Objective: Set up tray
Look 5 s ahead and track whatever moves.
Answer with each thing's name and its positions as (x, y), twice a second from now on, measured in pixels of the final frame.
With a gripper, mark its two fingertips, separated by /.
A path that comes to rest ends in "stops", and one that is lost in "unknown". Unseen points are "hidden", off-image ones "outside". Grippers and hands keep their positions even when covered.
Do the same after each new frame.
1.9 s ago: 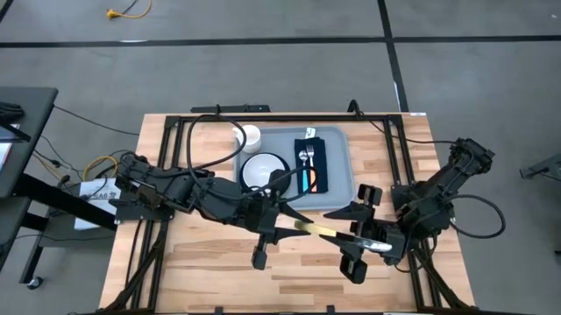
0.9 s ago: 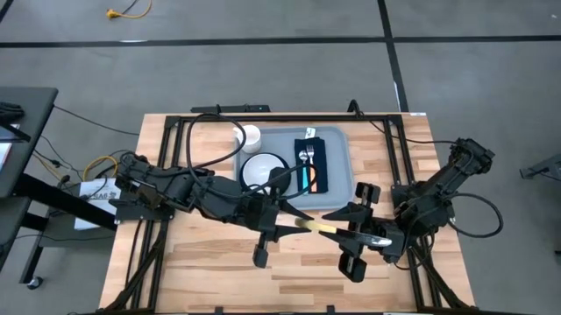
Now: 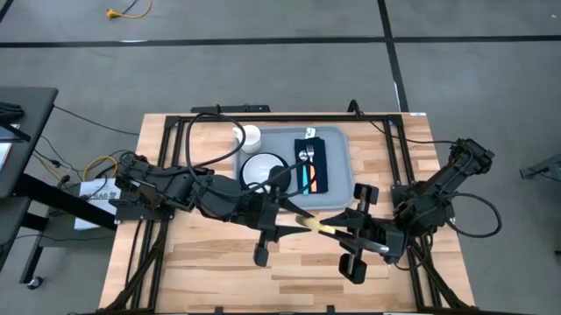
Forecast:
knife with yellow handle: (343, 234) (340, 220) (329, 170) (317, 129) (312, 141) (313, 152) (318, 161) (321, 167) stops
robot's left gripper: (312, 221)/(310, 231) (304, 218)/(299, 240) (275, 206)/(270, 227) (267, 199)/(265, 219) (252, 179)/(252, 199) (221, 153)/(224, 172) (214, 166)/(213, 181) (205, 169)/(203, 184) stops
robot's right gripper: (321, 227)/(321, 224) (321, 217)/(322, 214) (323, 170)/(324, 167) (312, 136)/(313, 134) (319, 146)/(321, 145) (311, 157)/(312, 157) (317, 164)/(318, 164) (319, 171)/(320, 171) stops

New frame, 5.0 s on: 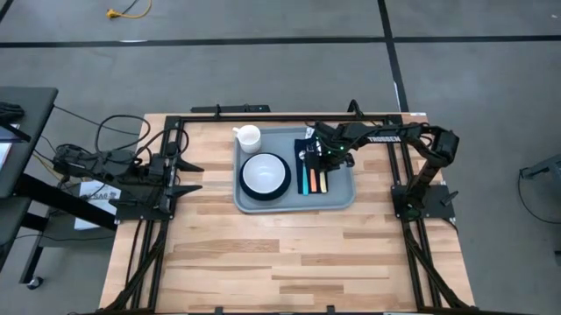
robot's left gripper: (206, 171)/(204, 186) (206, 171)/(204, 186) (206, 171)/(204, 186) (206, 171)/(204, 186) (206, 167)/(206, 181) (215, 184)/(213, 198) (219, 193)/(216, 206) stops
robot's right gripper: (319, 171)/(321, 171) (318, 171)/(321, 171) (319, 170)/(321, 170) (317, 170)/(322, 170) (313, 165)/(317, 165) (320, 186)/(324, 183) (321, 205)/(318, 198) (365, 204)/(362, 197) (359, 210)/(356, 204) (353, 205)/(351, 199) (353, 205)/(351, 199)

